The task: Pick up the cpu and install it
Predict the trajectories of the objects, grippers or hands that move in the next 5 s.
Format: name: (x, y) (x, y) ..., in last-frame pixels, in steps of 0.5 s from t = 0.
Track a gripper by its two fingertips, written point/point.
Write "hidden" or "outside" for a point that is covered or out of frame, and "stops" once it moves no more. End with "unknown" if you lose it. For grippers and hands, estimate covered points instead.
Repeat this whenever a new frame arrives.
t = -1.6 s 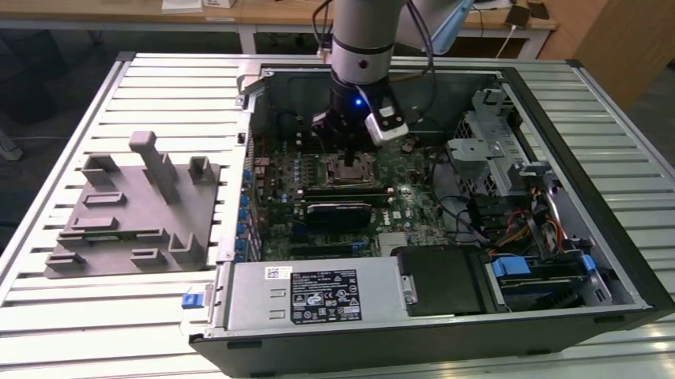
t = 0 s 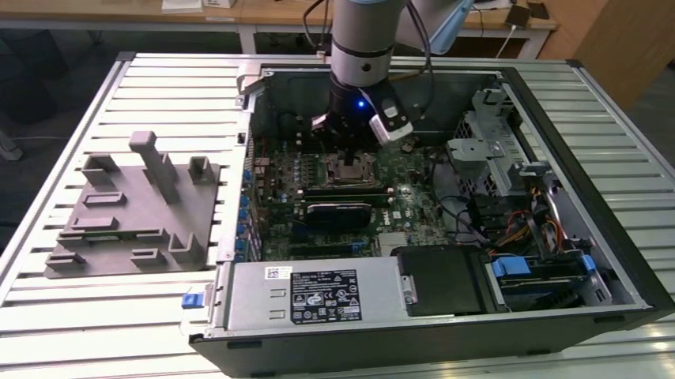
gripper: (348, 166)/(347, 166) (348, 166)/(347, 166) (348, 168)/(348, 168) (344, 170)/(343, 170) (339, 171)/(339, 171) stops

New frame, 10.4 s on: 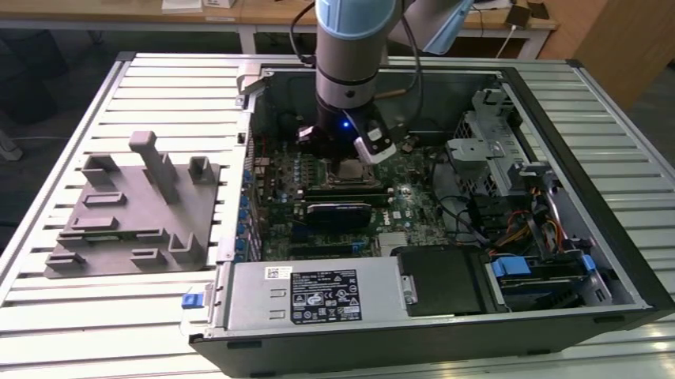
gripper: (337, 171)/(336, 171) (338, 171)/(338, 171) (338, 170)/(338, 170) (338, 168)/(338, 168) (338, 164)/(338, 164) (339, 161)/(338, 161) (339, 163)/(339, 163) (347, 164)/(347, 164) (353, 164)/(352, 164) stops

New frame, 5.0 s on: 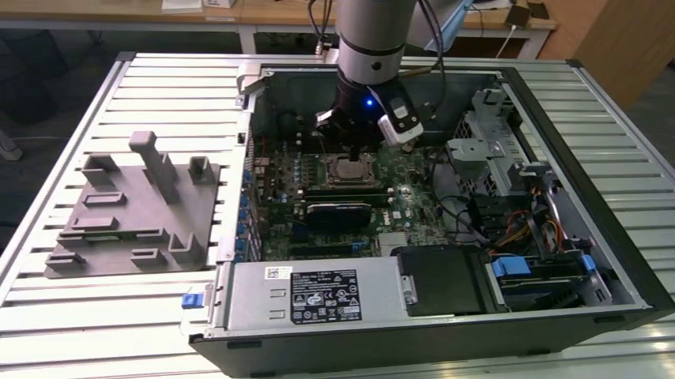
gripper: (353, 161)/(353, 161) (353, 161)/(353, 161) (353, 161)/(352, 161) (346, 161)/(346, 161) (335, 161)/(335, 161) (326, 161)/(326, 161) (324, 161)/(324, 161) (324, 157)/(324, 157) (324, 154)/(324, 154) (322, 154)/(322, 154) (315, 154)/(315, 154)

